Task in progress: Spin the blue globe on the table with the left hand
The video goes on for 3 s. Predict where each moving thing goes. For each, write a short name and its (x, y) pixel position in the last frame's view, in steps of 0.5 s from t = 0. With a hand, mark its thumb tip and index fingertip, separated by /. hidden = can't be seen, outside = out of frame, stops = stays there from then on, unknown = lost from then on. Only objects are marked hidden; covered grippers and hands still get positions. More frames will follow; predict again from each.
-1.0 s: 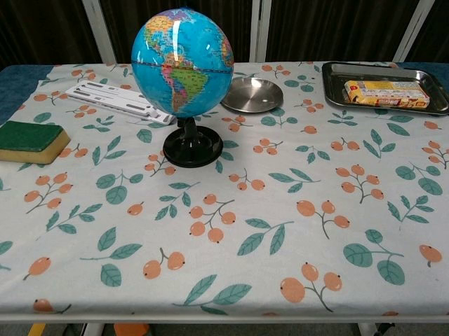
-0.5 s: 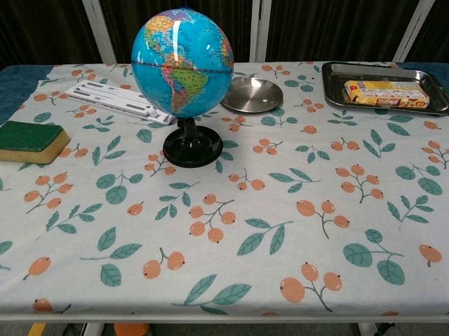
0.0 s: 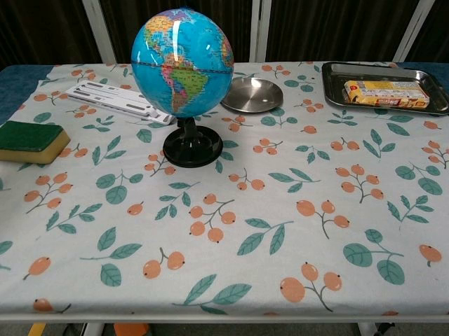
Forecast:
silver and black robot hand: outside (66, 116)/(98, 0) (132, 128)/(193, 16) (126, 128)/(187, 19) (86, 119)/(135, 14) (95, 120)/(140, 5) (129, 132)/(184, 17)

